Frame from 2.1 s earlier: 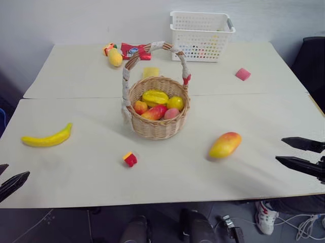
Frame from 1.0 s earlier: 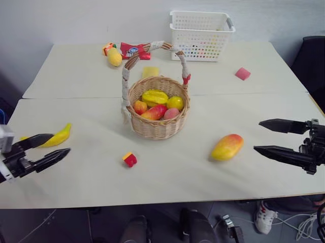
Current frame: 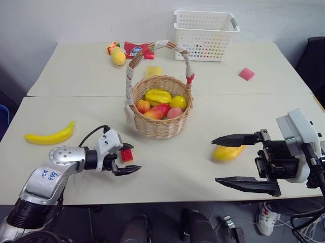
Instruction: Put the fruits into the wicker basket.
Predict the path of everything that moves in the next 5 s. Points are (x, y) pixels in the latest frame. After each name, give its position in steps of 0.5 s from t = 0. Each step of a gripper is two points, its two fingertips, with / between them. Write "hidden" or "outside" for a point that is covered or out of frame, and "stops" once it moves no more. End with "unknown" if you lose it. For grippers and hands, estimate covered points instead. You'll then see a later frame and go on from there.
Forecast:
red and yellow toy block: (126, 155) (114, 155) (73, 160) (38, 171) (33, 175) (32, 176) (33, 174) (35, 173) (42, 167) stops
yellow banana: (52, 137) (49, 138) (47, 139) (48, 139) (43, 141) (48, 140) (64, 135) (123, 116) (165, 89) (173, 83) (173, 91)
yellow-orange mango: (230, 148) (228, 148) (226, 147) (226, 147) (225, 146) (224, 146) (224, 145) (227, 145) (231, 146) stops
wicker basket: (160, 100) (158, 100) (156, 101) (157, 100) (154, 100) (153, 100) (154, 99) (158, 99) (166, 94) (169, 91) (168, 92)
left gripper: (134, 147)/(141, 167) (115, 151)/(121, 163) (74, 158)/(82, 163) (42, 157)/(50, 163) (39, 133)/(47, 147) (51, 127)/(57, 143) (69, 128)/(76, 140) (124, 112)/(130, 124) (168, 84)/(175, 91) (178, 76)/(184, 82) (178, 79)/(187, 89)
right gripper: (212, 142)/(215, 179) (210, 141)/(214, 178) (203, 136)/(209, 171) (197, 130)/(203, 164) (196, 130)/(199, 162) (196, 129)/(197, 160) (199, 126)/(198, 158) (204, 124)/(200, 153) (205, 125)/(200, 154) (207, 126)/(200, 155) (208, 125)/(200, 154)

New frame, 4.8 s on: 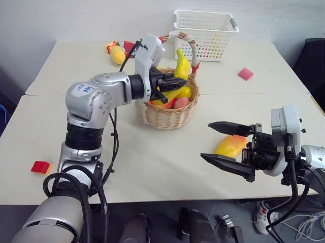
red and yellow toy block: (42, 167) (42, 167) (42, 167) (40, 169) (39, 170) (38, 172) (36, 172) (35, 173) (29, 178) (27, 181) (29, 179)
yellow banana: (176, 83) (169, 103) (169, 103) (167, 103) (165, 103) (164, 103) (162, 103) (160, 102) (154, 103) (151, 103) (146, 92)
yellow-orange mango: (231, 147) (231, 147) (230, 146) (228, 145) (226, 145) (225, 144) (191, 116) (157, 88) (153, 87) (151, 87) (153, 81)
wicker basket: (168, 92) (168, 92) (168, 92) (167, 92) (165, 92) (164, 92) (163, 91) (161, 90) (156, 90) (153, 90) (154, 82)
left gripper: (180, 75)/(187, 82) (176, 85)/(187, 100) (147, 111)/(145, 139) (147, 111)/(147, 139) (148, 112)/(148, 140) (148, 112)/(149, 140) (139, 102)/(143, 129) (129, 92)/(137, 118) (129, 84)/(139, 109) (126, 82)/(137, 106) (131, 79)/(141, 104)
right gripper: (208, 125)/(201, 154) (208, 124)/(200, 153) (238, 127)/(223, 147) (234, 130)/(225, 149) (230, 133)/(227, 150) (229, 136)/(229, 152) (206, 102)/(199, 121) (184, 68)/(168, 91) (196, 60)/(179, 69) (183, 60)/(169, 66) (184, 58)/(176, 62)

